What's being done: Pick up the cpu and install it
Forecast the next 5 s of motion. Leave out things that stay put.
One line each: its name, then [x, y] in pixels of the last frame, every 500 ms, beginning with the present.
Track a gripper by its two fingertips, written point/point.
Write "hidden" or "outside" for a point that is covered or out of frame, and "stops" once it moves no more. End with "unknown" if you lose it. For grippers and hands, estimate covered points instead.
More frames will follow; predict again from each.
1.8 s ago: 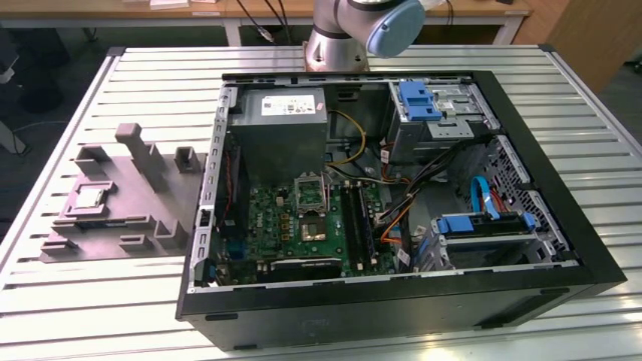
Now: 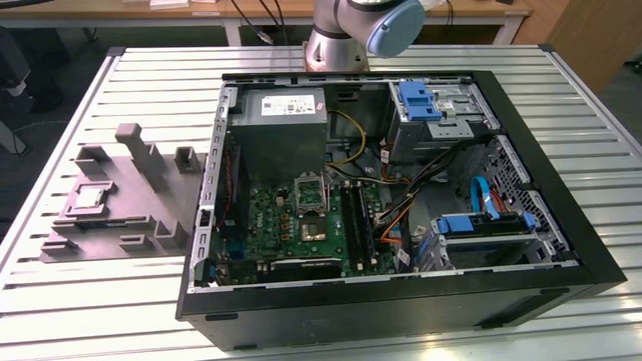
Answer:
gripper: [29, 116]/outside [30, 117]/outside [32, 120]/outside [34, 121]/outside [35, 123]/outside [35, 123]/outside [36, 124]/outside [37, 125]/outside [39, 127]/outside stops

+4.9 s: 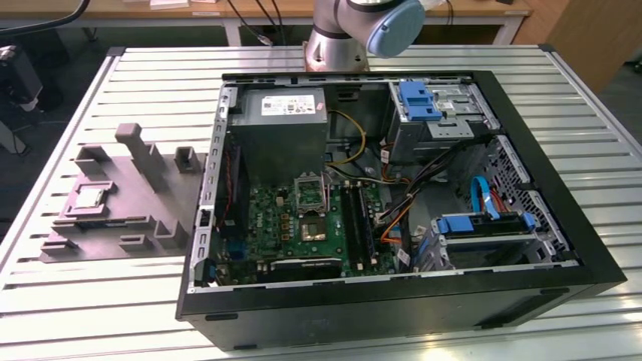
gripper: [40, 129]/outside [41, 130]/outside [41, 131]/outside [42, 131]/outside [43, 132]/outside [44, 134]/[2, 136] [46, 136]/[4, 138] [47, 136]/[4, 138] [47, 136]/[4, 138] [49, 138]/[7, 140] [56, 141]/[15, 143]

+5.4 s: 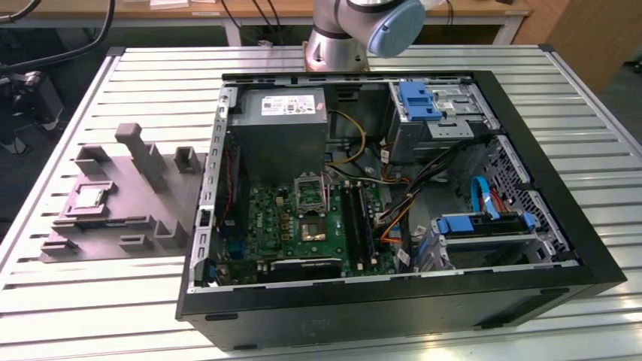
gripper: [59, 146]/[18, 148] [62, 150]/[22, 152] [63, 150]/[23, 152] [64, 150]/[23, 153] [65, 151]/[24, 153] [65, 152]/[25, 154] [66, 153]/[26, 155] [67, 156]/[27, 158] [69, 160]/[29, 162] [71, 161]/[31, 164] [73, 163]/[33, 165]

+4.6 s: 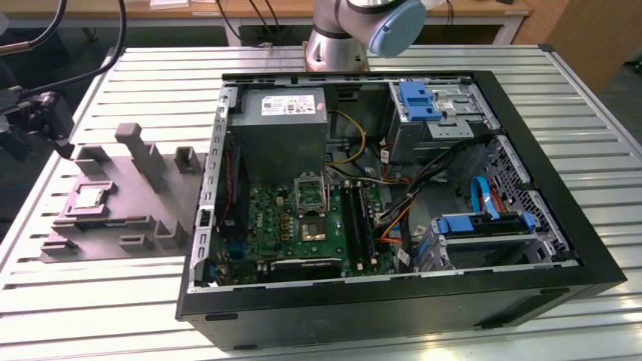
gripper: [71, 161]/[31, 164] [74, 163]/[34, 166] [77, 166]/[38, 169] [79, 168]/[41, 171] [80, 169]/[41, 172] [80, 169]/[41, 172] [81, 170]/[42, 172] [84, 174]/[46, 176] [89, 178]/[51, 180] stops

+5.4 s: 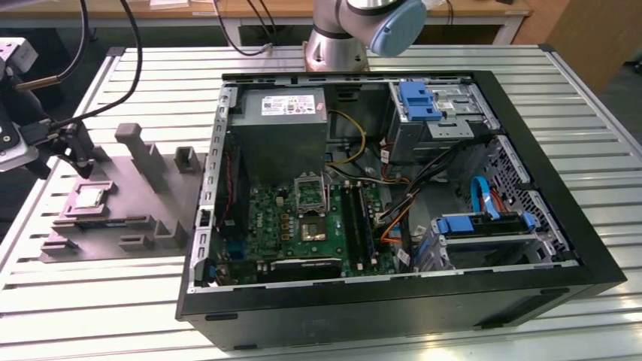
gripper: [90, 180]/[53, 182] [91, 181]/[54, 183] [94, 185]/[58, 186] [99, 188]/[63, 190] [102, 191]/[66, 193] [103, 194]/[68, 195] [105, 196]/[71, 197] [107, 198]/[73, 199] [108, 200]/[74, 201] stops

